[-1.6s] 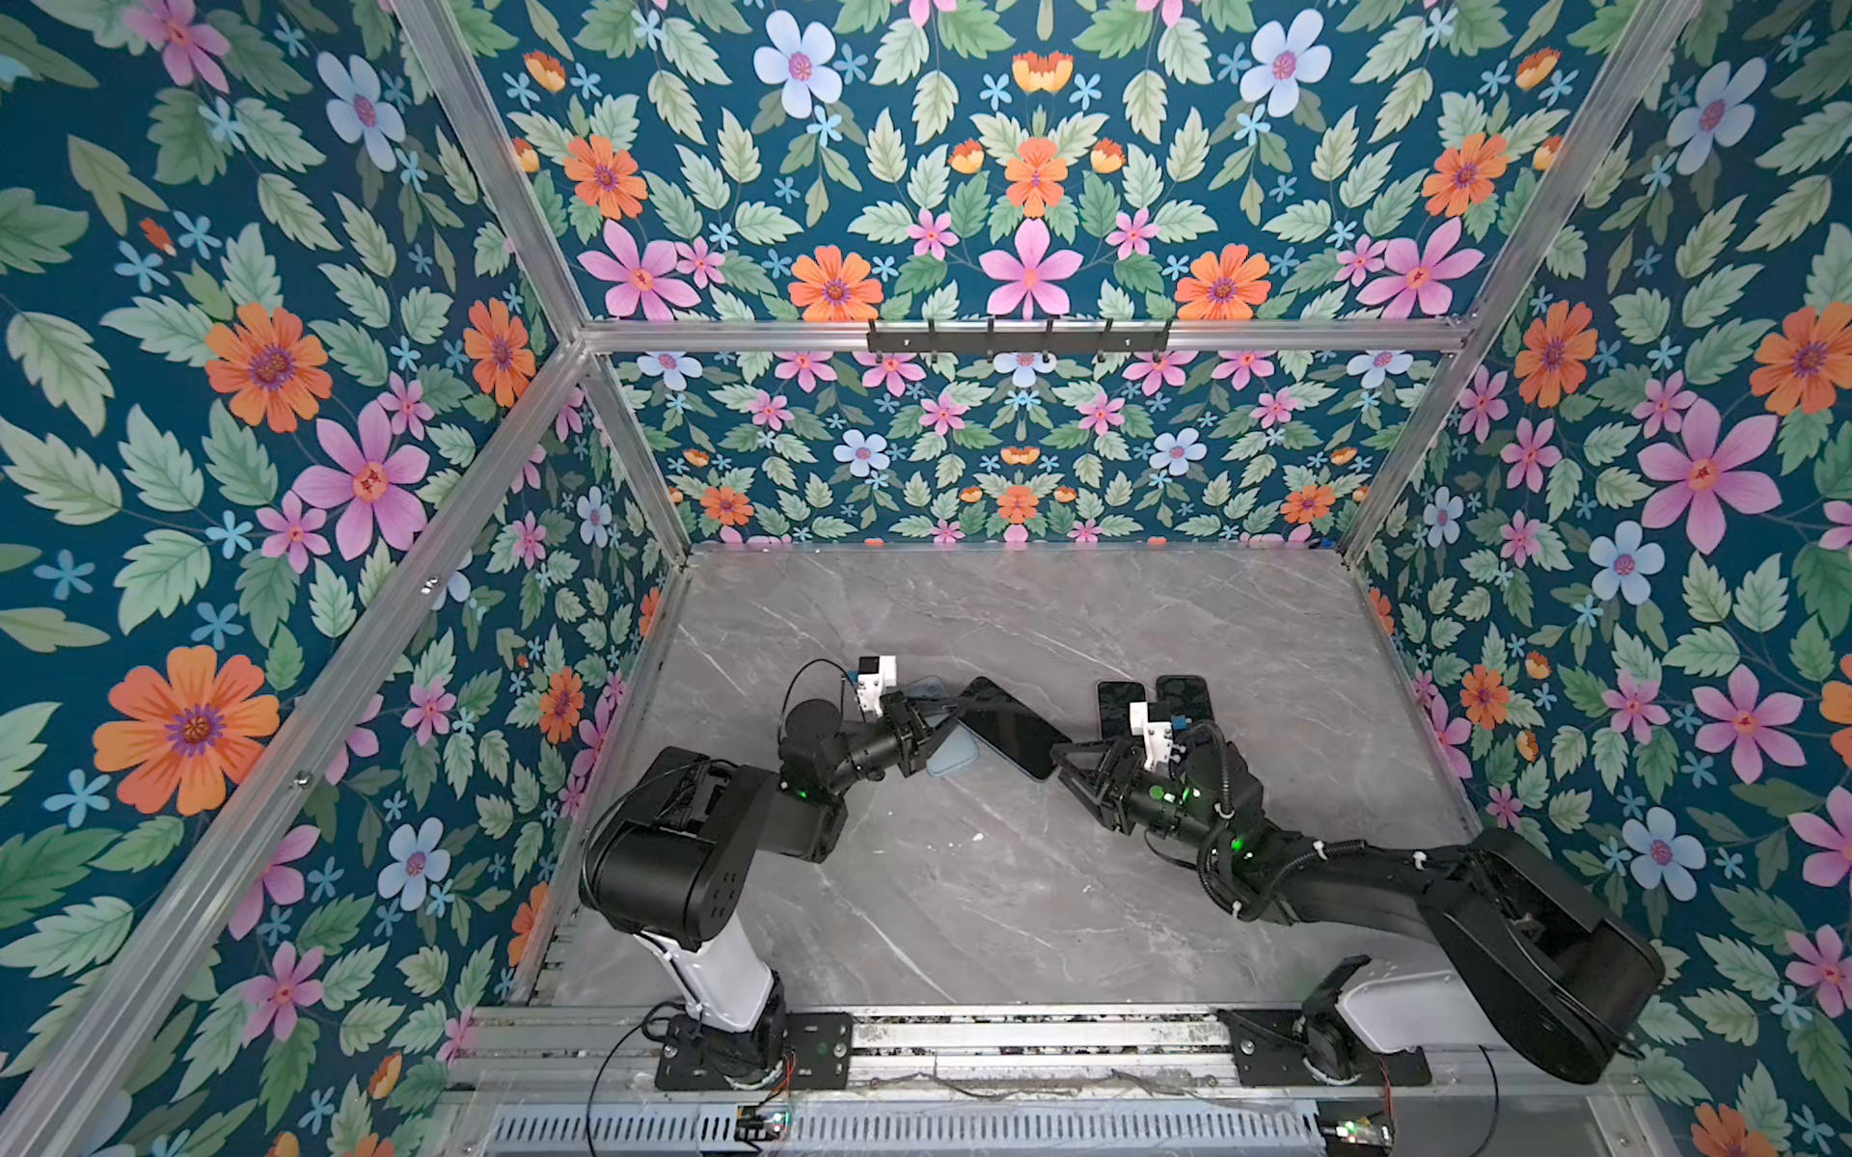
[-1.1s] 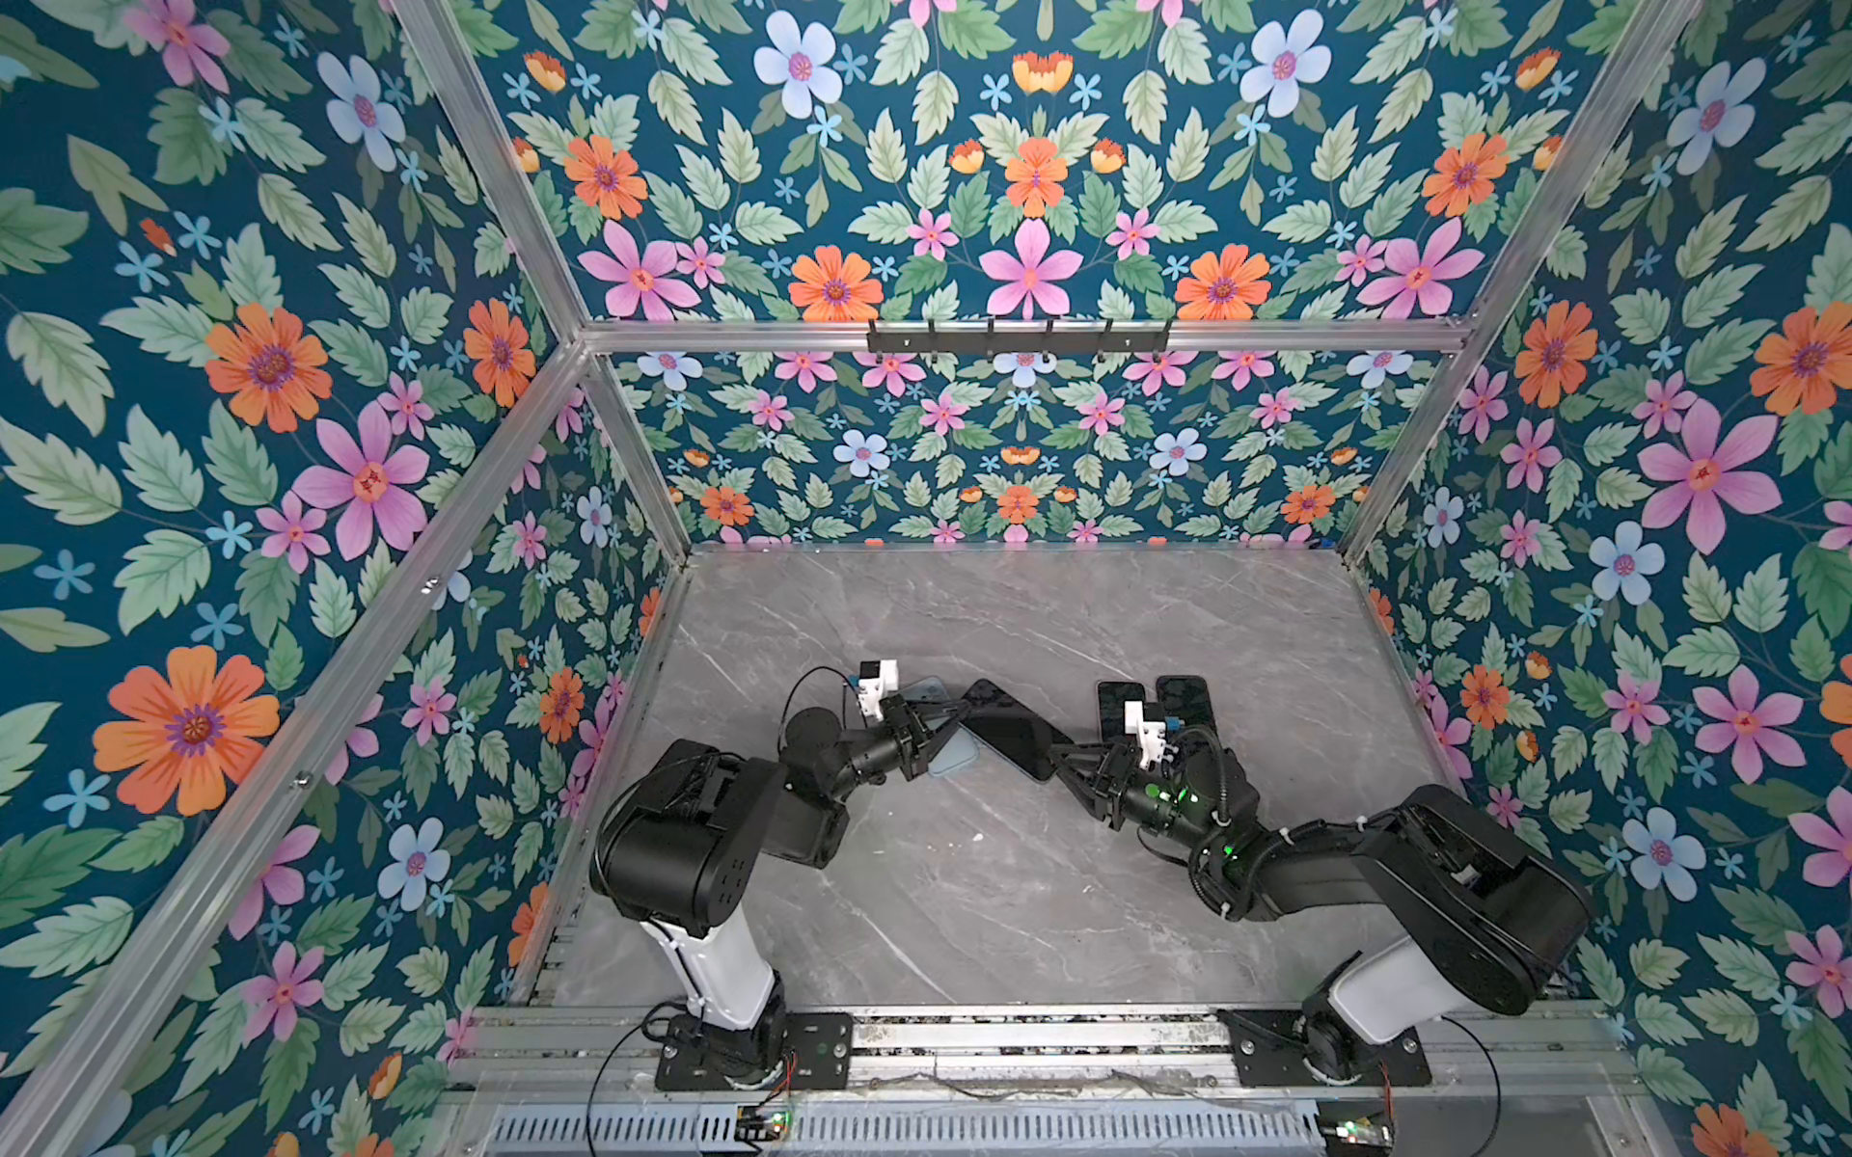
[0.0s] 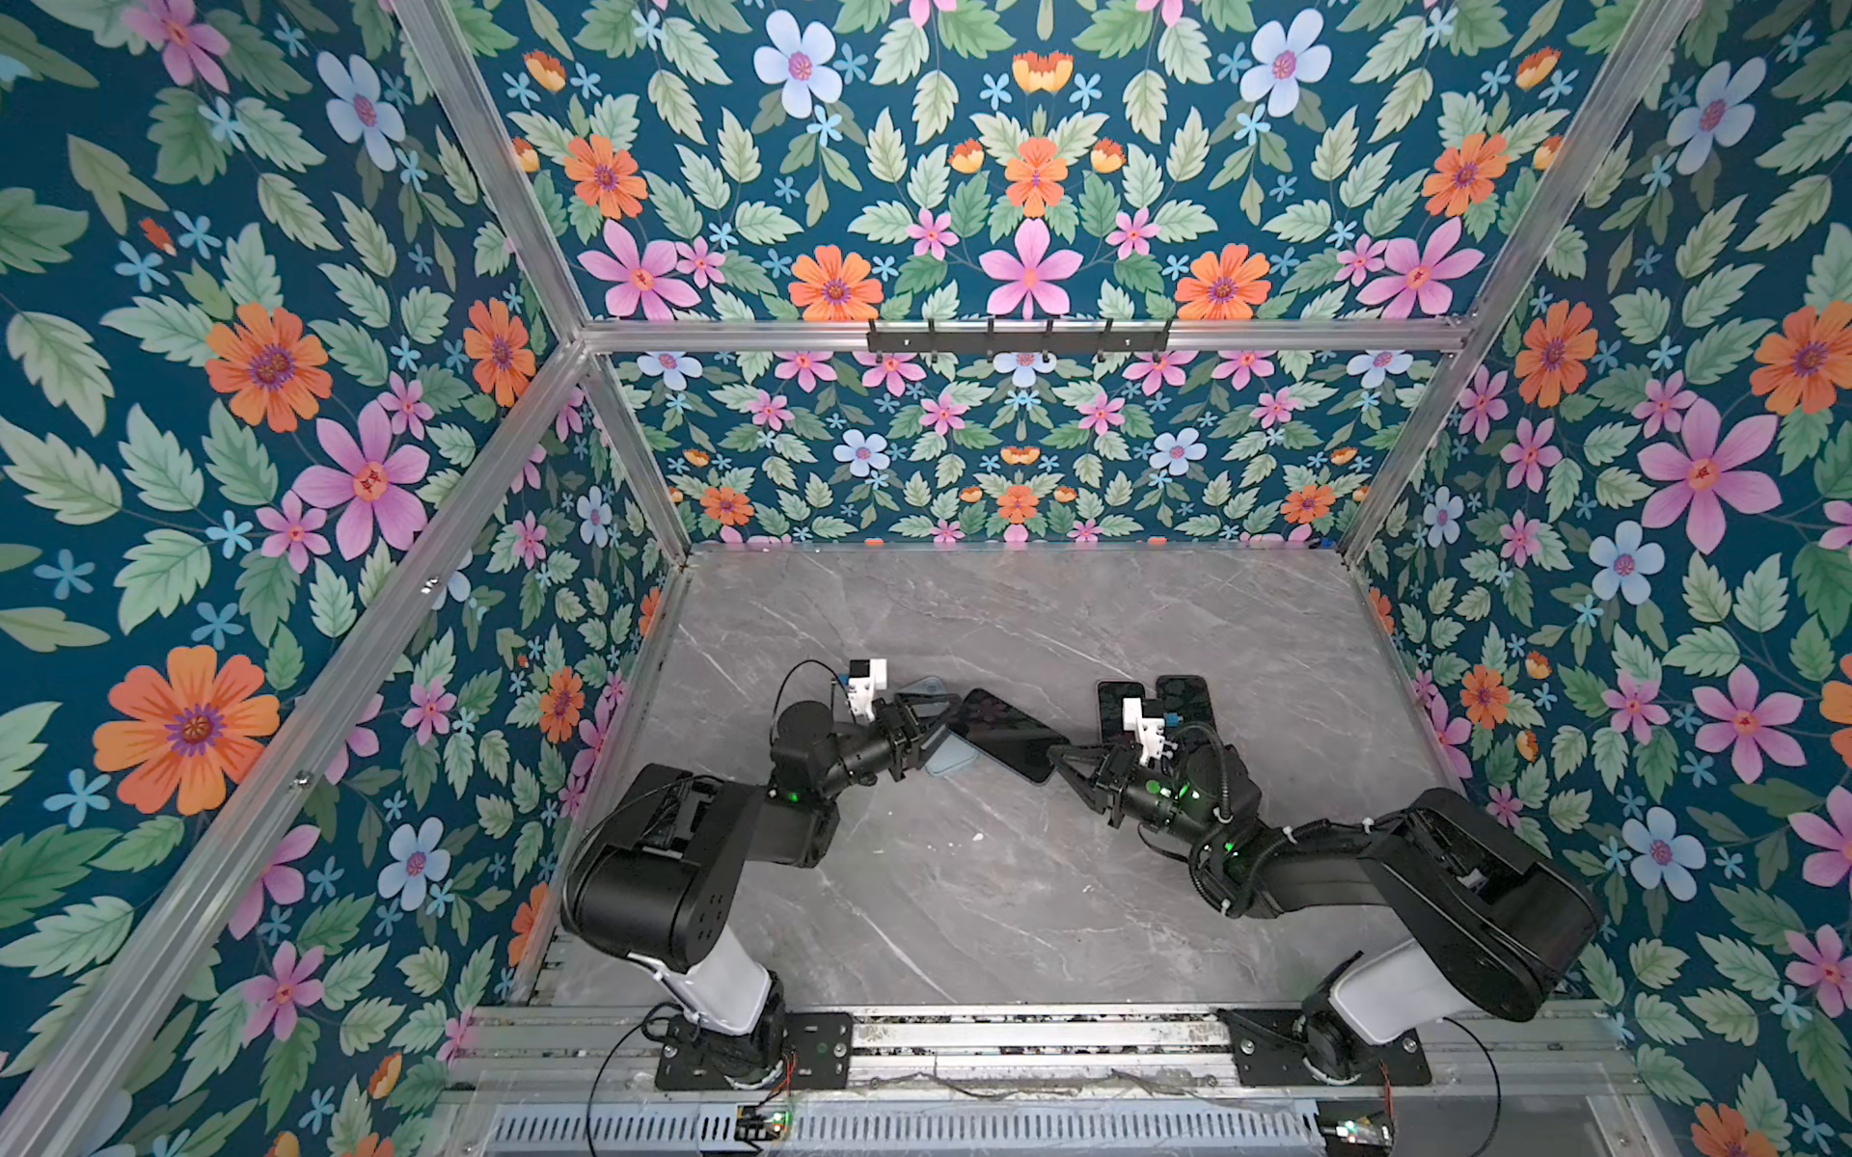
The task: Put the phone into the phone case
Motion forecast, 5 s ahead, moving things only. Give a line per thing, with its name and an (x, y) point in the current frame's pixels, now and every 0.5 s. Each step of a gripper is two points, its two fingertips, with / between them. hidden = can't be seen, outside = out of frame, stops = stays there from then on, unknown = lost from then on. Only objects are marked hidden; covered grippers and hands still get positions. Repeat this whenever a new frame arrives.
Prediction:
black phone: (1010, 735) (1006, 737) (1002, 740) (1004, 747) (1014, 755) (1015, 762) (1002, 766) (992, 763) stops
light blue phone case: (935, 726) (935, 726) (935, 726) (938, 731) (953, 747) (972, 765) stops
robot's left gripper: (954, 713)/(956, 697) (899, 679)/(928, 655) (877, 656)/(917, 633) (903, 681)/(936, 660) (912, 710)/(941, 688) (924, 752)/(952, 728) stops
robot's right gripper: (1050, 751)/(1050, 753) (1052, 745)/(1052, 747) (1042, 744)/(1043, 747) (1044, 753)/(1045, 755) (1052, 756)/(1053, 758) (1058, 768)/(1060, 770) (1038, 765)/(1039, 767) (1028, 765)/(1029, 767) stops

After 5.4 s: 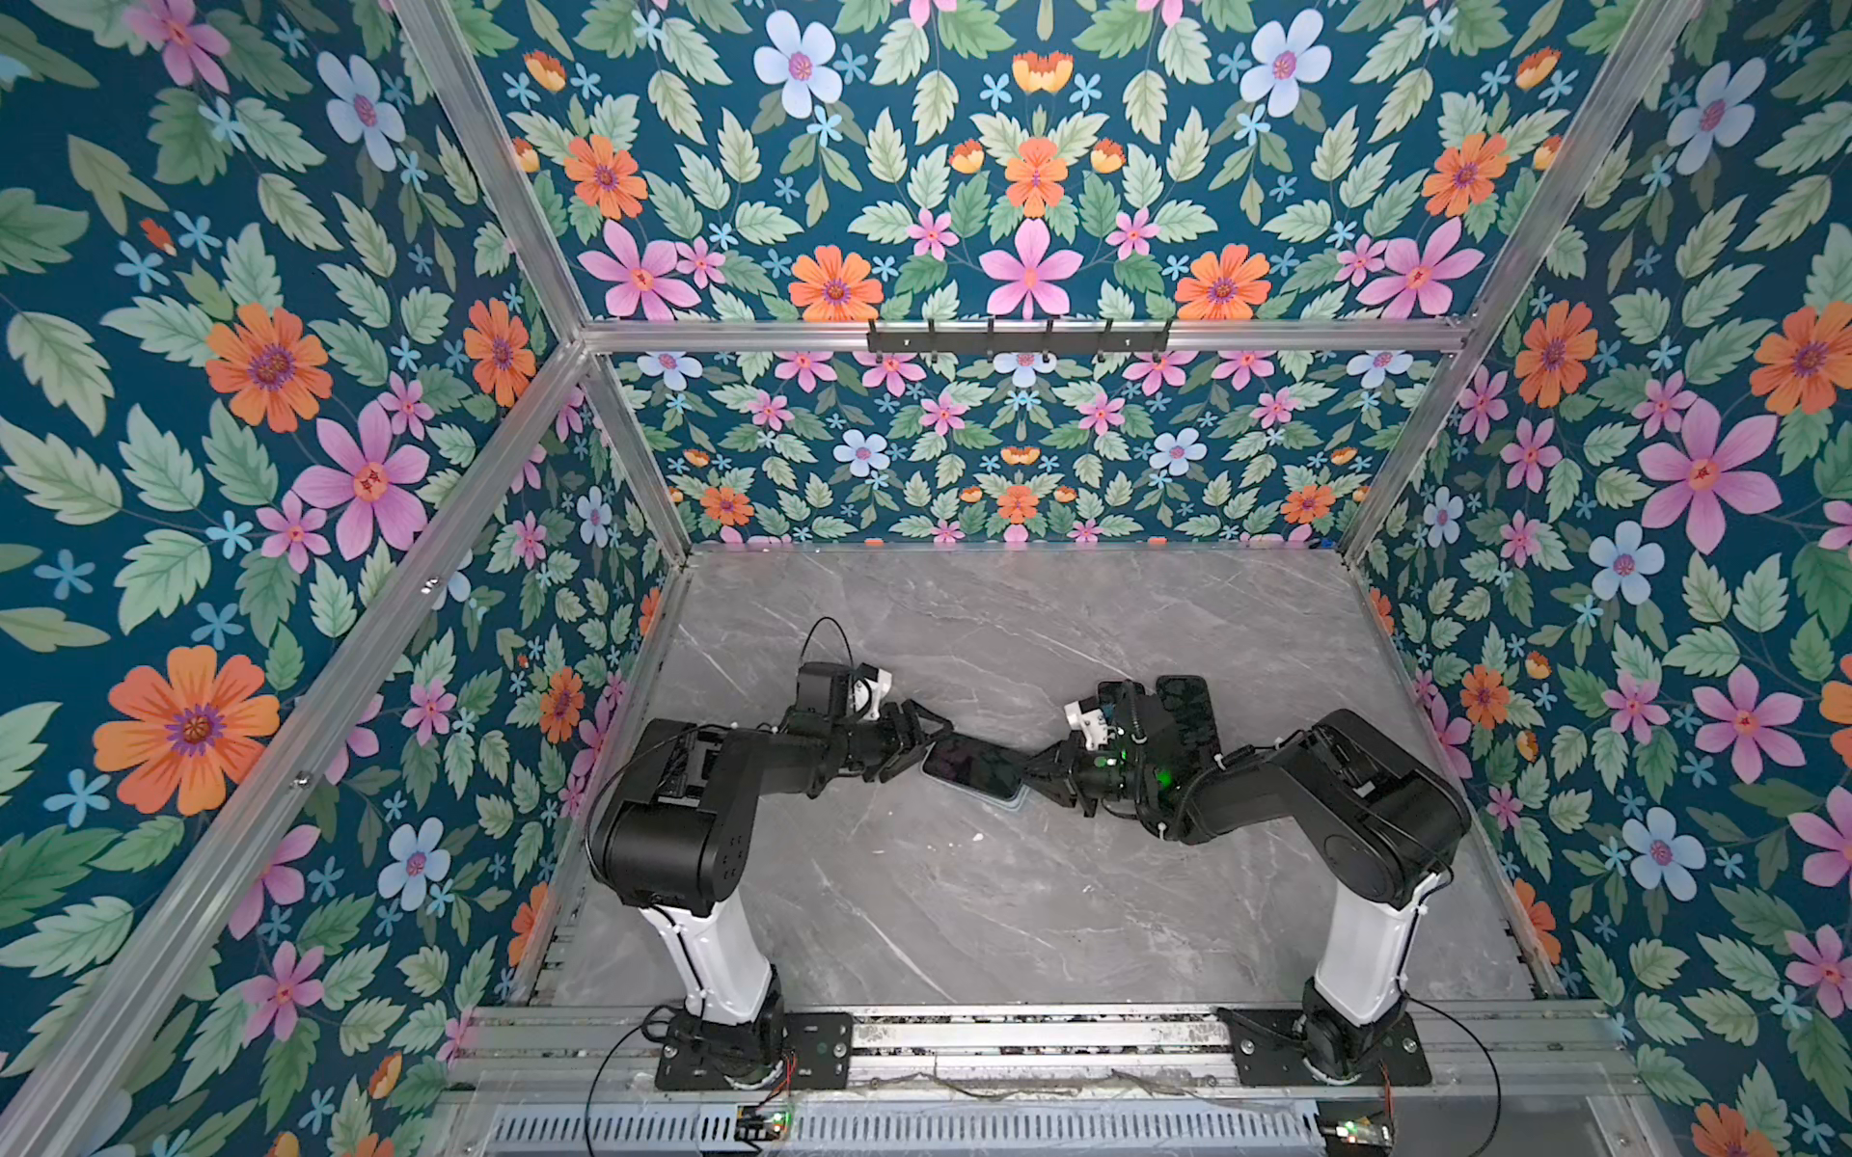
robot's left gripper: (927, 751)/(951, 728) (925, 757)/(950, 732) (923, 763)/(947, 739) (919, 764)/(940, 750) (930, 767)/(945, 757) (931, 763)/(947, 753) (933, 767)/(949, 756) (933, 768)/(950, 757) (931, 797)/(960, 780) (956, 789)/(981, 774) (972, 777)/(992, 764)
robot's right gripper: (1014, 769)/(1016, 774) (1017, 774)/(1027, 790) (1028, 779)/(1044, 795) (1020, 799)/(1033, 807) (1022, 803)/(1028, 807) (1034, 806)/(1044, 811) (1025, 807)/(1033, 811) (1018, 804)/(1025, 806) (1012, 757)/(1043, 759) (1012, 782)/(1040, 782) (1008, 812)/(1033, 813)

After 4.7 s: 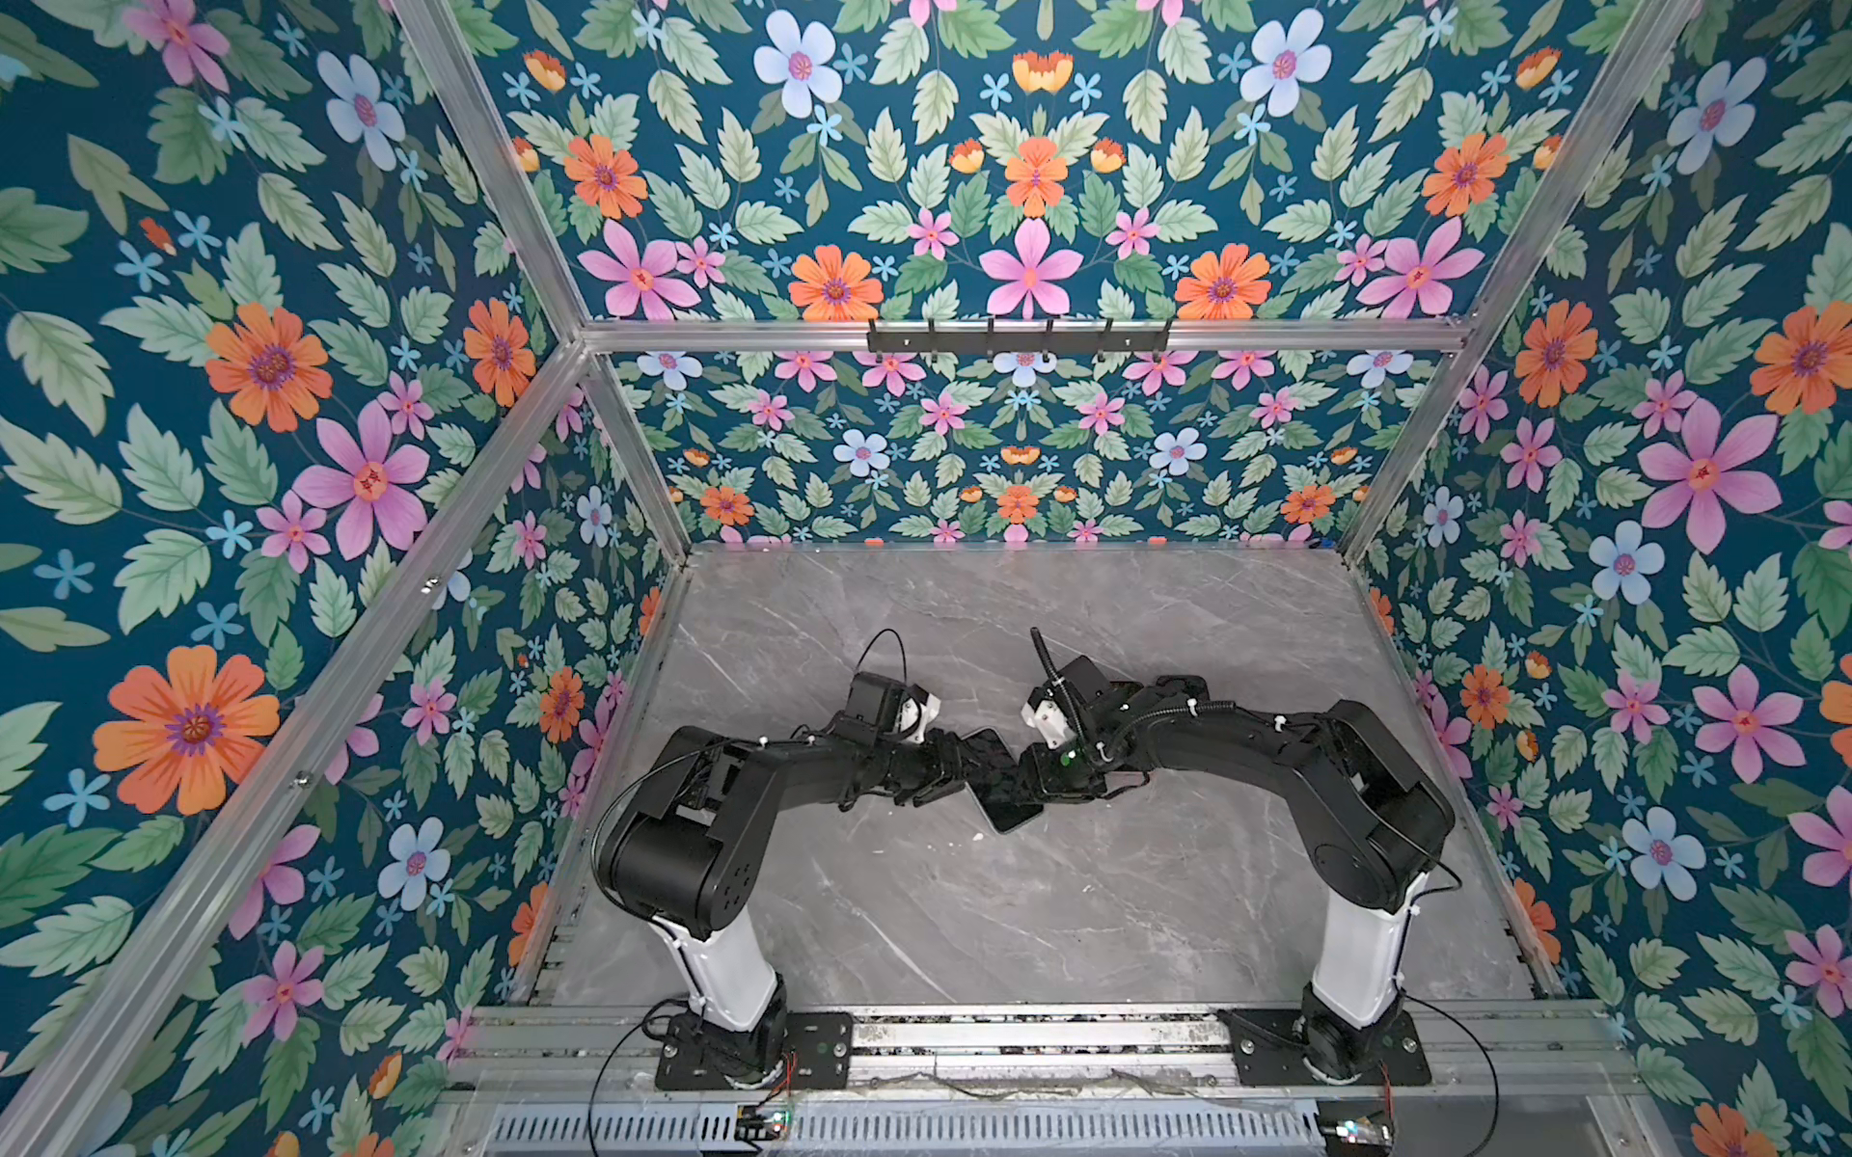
robot's left gripper: (963, 783)/(986, 769) (978, 771)/(997, 759) (960, 832)/(977, 822) (977, 832)/(991, 826) (975, 834)/(983, 831) (983, 832)/(986, 831) (985, 834)/(986, 834) (988, 835)/(988, 835) (979, 829)/(987, 826) (960, 818)/(981, 812) (960, 825)/(977, 820)
robot's right gripper: (1011, 797)/(1036, 797) (1011, 812)/(1037, 815) (1032, 827)/(1061, 832) (1017, 820)/(1041, 825) (1016, 829)/(1036, 834) (1017, 834)/(1034, 838) (1016, 834)/(1033, 838) (1016, 834)/(1032, 838) (1013, 830)/(1030, 833) (1002, 822)/(1021, 825) (999, 822)/(1018, 824)

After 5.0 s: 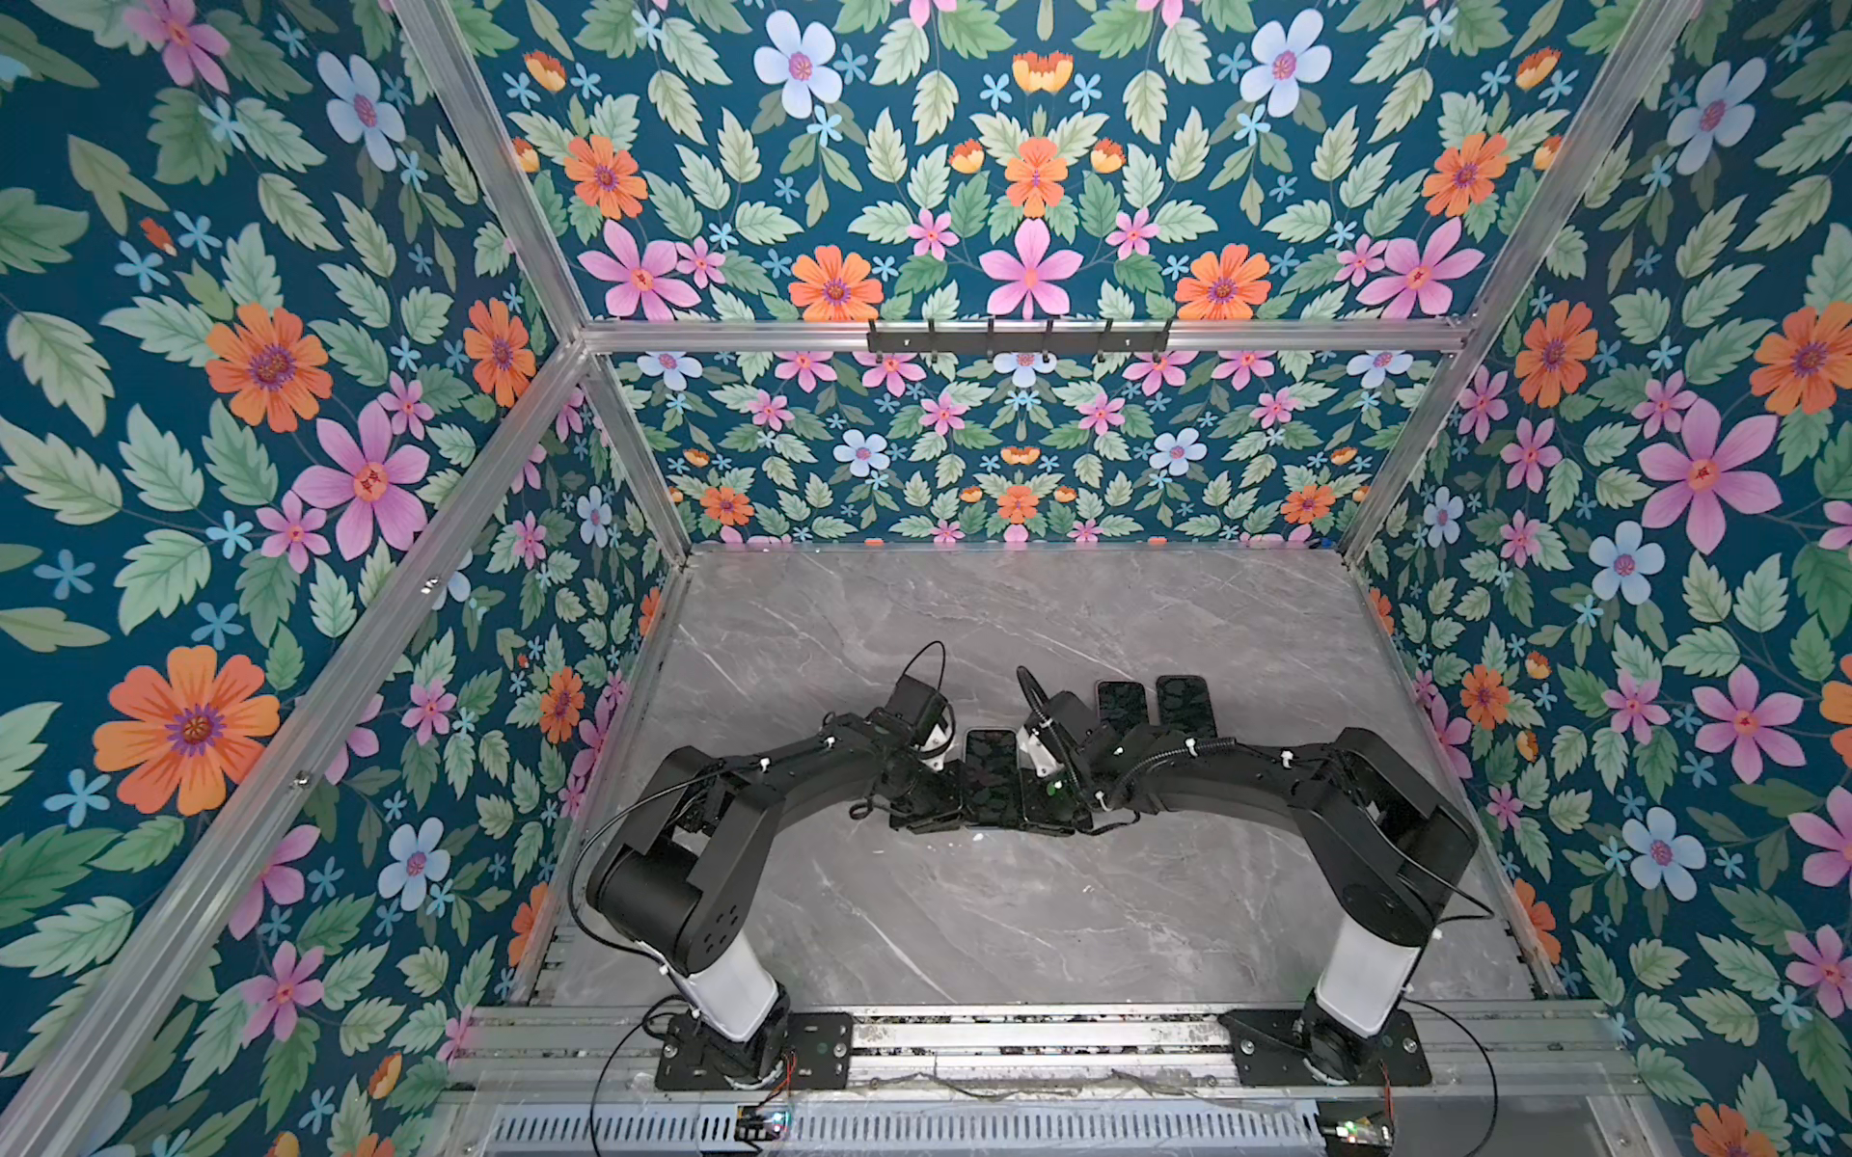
robot's left gripper: (961, 825)/(978, 820) (967, 825)/(976, 823) (955, 821)/(971, 816) (959, 804)/(972, 799) (968, 800)/(974, 797) (973, 820)/(993, 811) (912, 764)/(939, 752) (920, 743)/(947, 729) (937, 743)/(954, 735) stops
robot's right gripper: (1000, 822)/(1017, 825) (1002, 824)/(1014, 826) (996, 814)/(1023, 816) (1005, 798)/(1029, 801) (1000, 797)/(1017, 799) (990, 777)/(1012, 778) (1010, 798)/(1035, 799) (998, 815)/(1023, 816) (996, 817)/(1015, 817) stops

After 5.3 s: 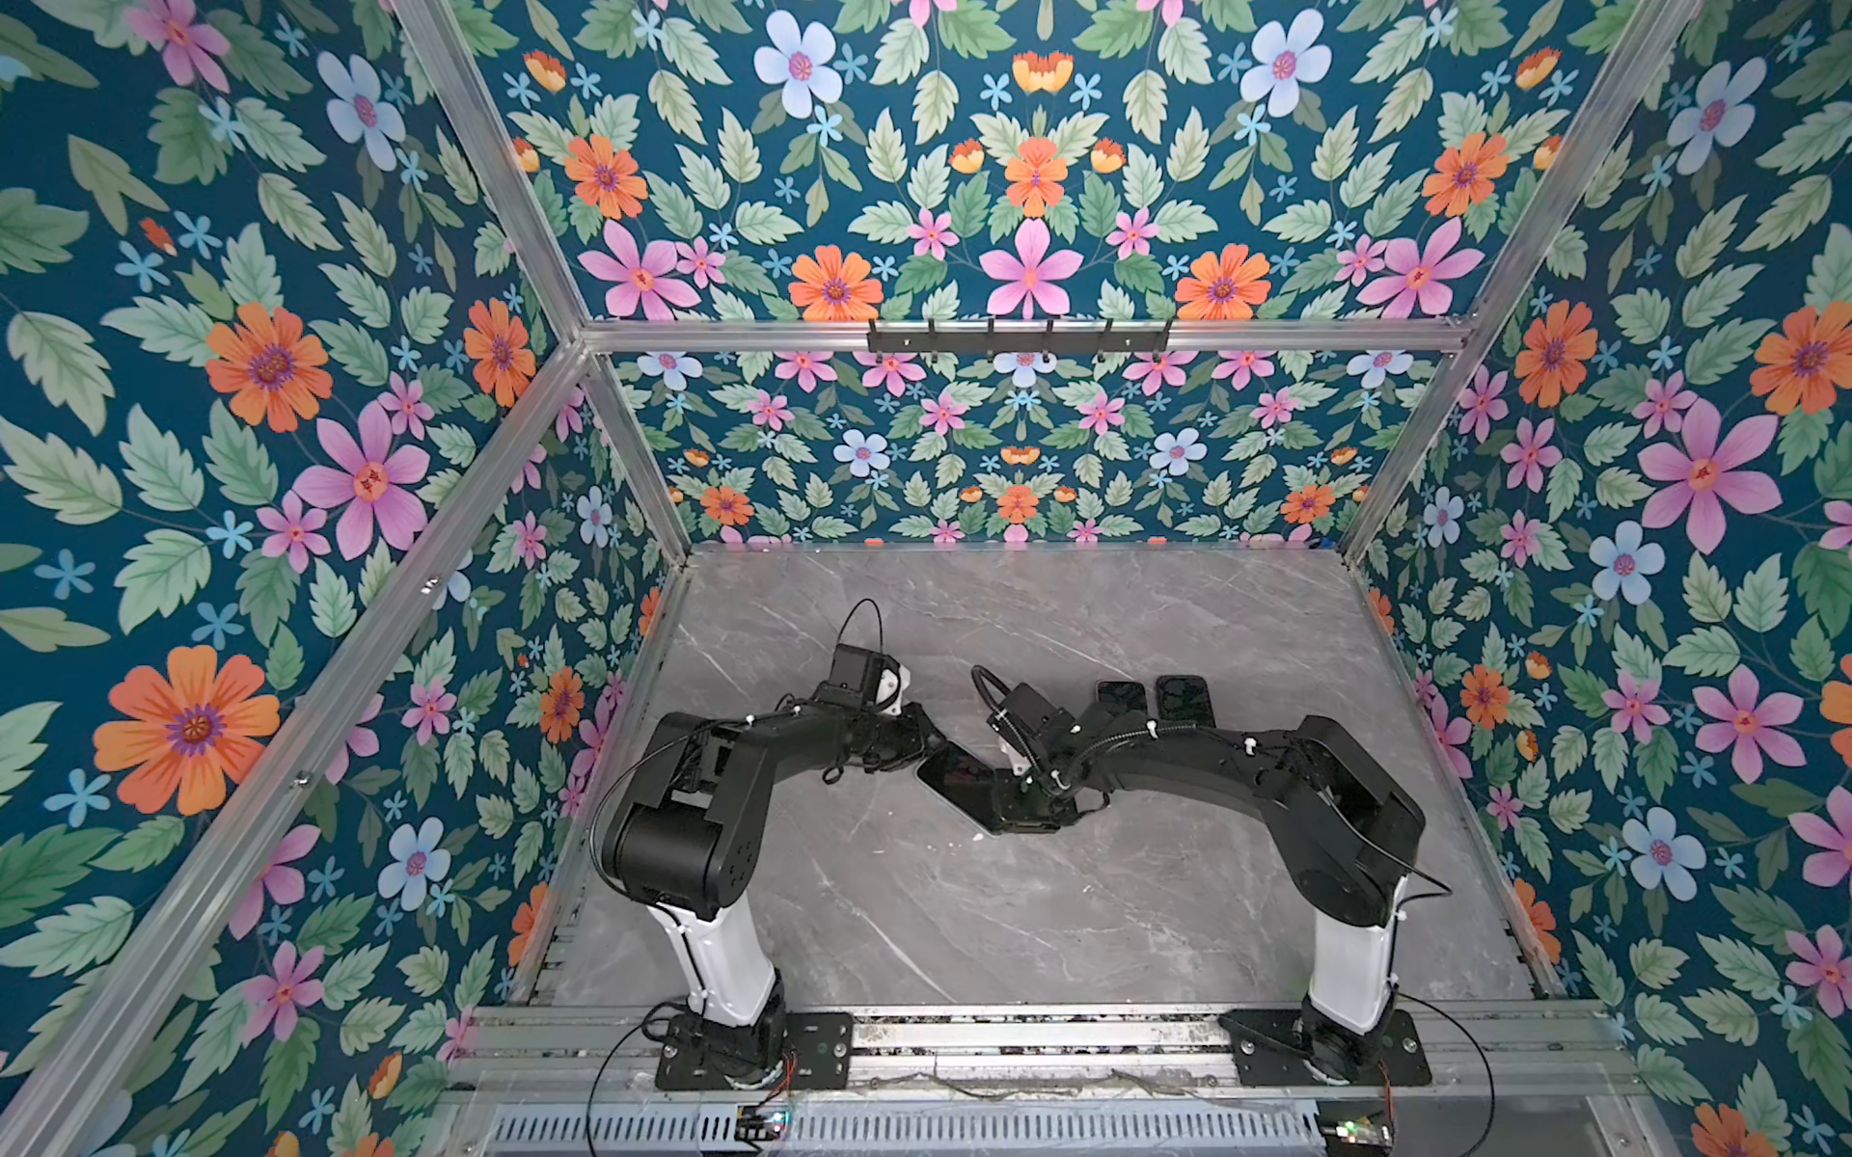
robot's left gripper: (933, 749)/(946, 743) (898, 774)/(932, 759) (951, 797)/(975, 786) (964, 784)/(981, 776) (958, 834)/(971, 828) (971, 834)/(977, 830) (976, 835)/(977, 834) (962, 830)/(974, 825) stops
robot's right gripper: (994, 826)/(1011, 826) (1000, 789)/(1030, 787) (1000, 802)/(1024, 799) (1008, 813)/(1037, 813) (1007, 814)/(1038, 816) (999, 821)/(1028, 823) stops

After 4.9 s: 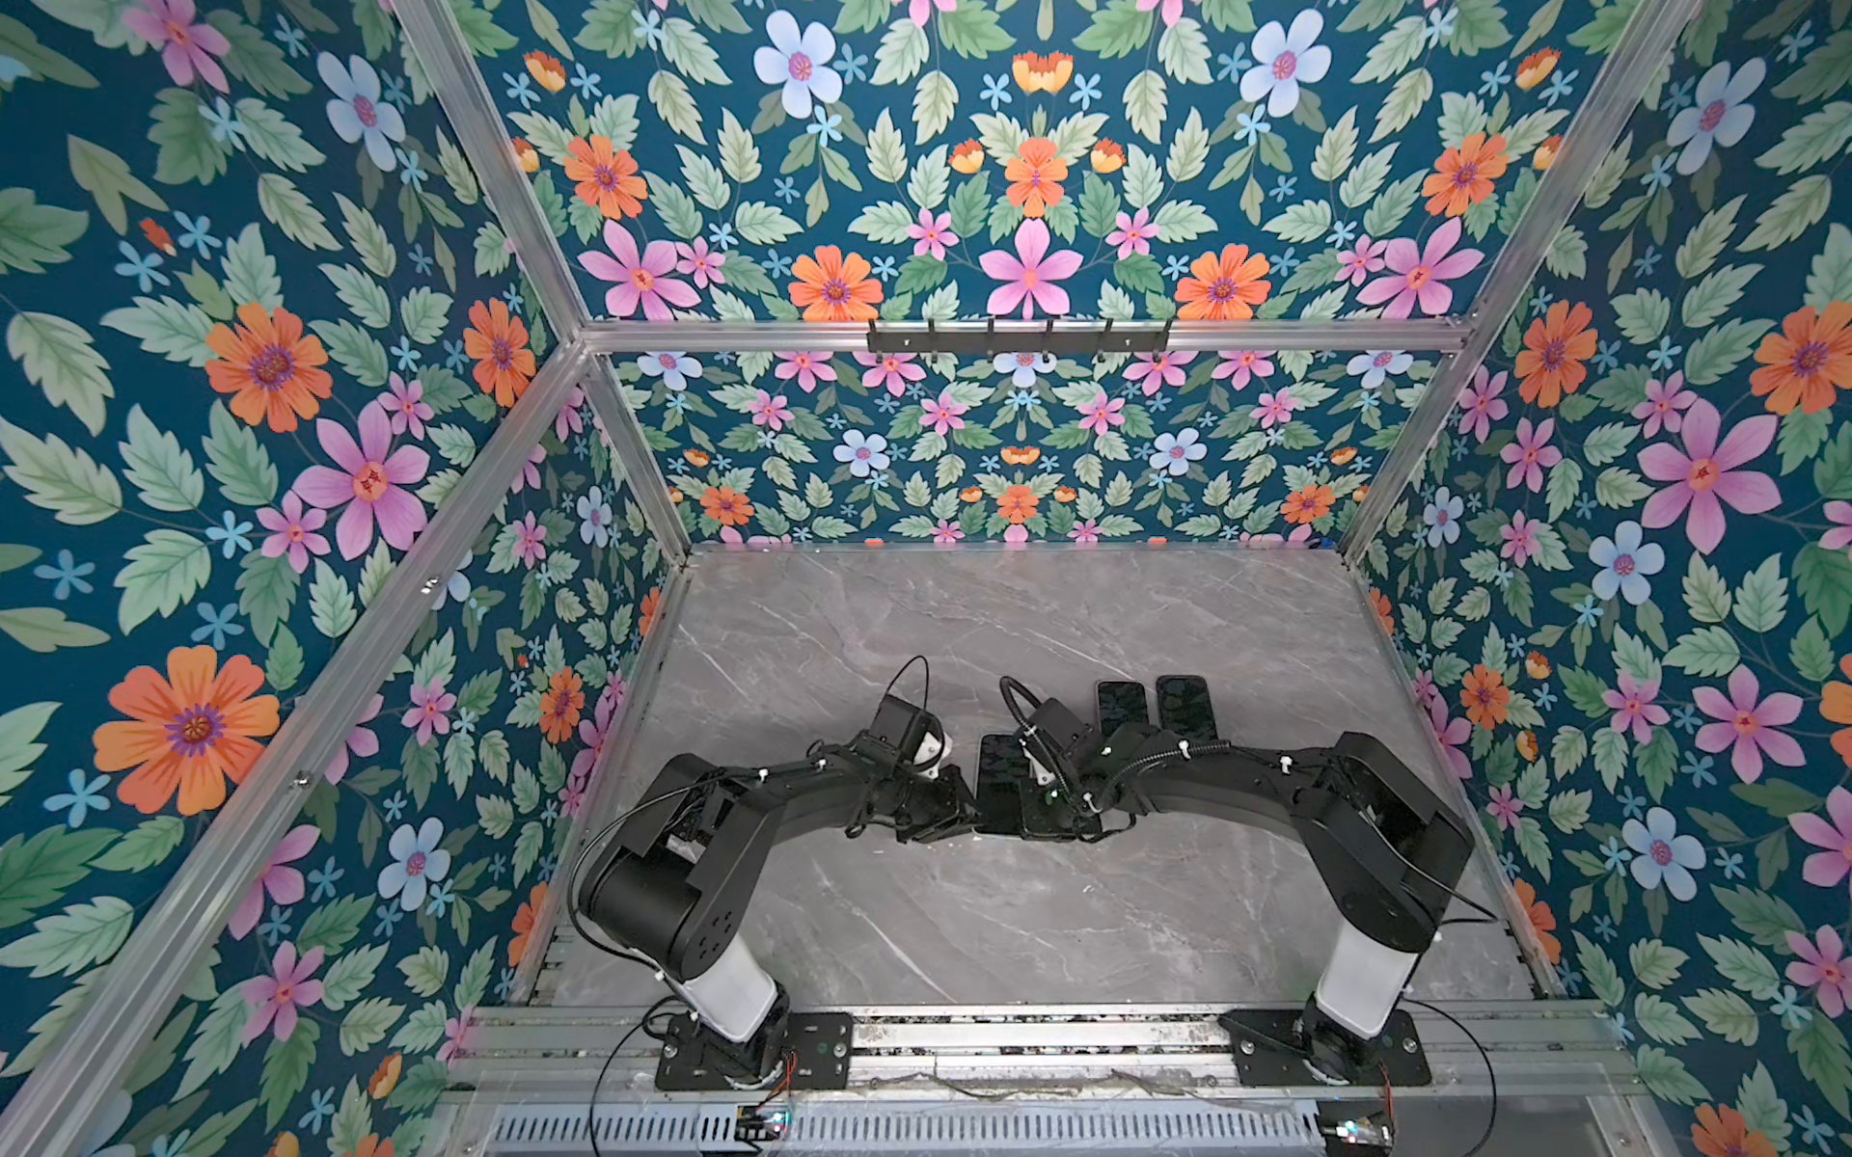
robot's left gripper: (975, 827)/(988, 820) (966, 830)/(988, 820) (977, 829)/(996, 820) (979, 829)/(997, 821) (961, 797)/(983, 791) (975, 775)/(997, 769) (984, 769)/(997, 767) (987, 768)/(992, 767) (945, 773)/(975, 767) (895, 799)/(950, 782) (888, 807)/(944, 788)
robot's right gripper: (1020, 831)/(1026, 831) (1017, 821)/(1043, 823) (1015, 825)/(1032, 827) (1026, 826)/(1031, 826) (1019, 784)/(1039, 787) (1010, 769)/(1034, 772) (1018, 766)/(1033, 768) (1027, 765)/(1034, 766) (994, 764)/(1053, 769) (989, 785)/(1056, 779) (996, 788)/(1047, 784)

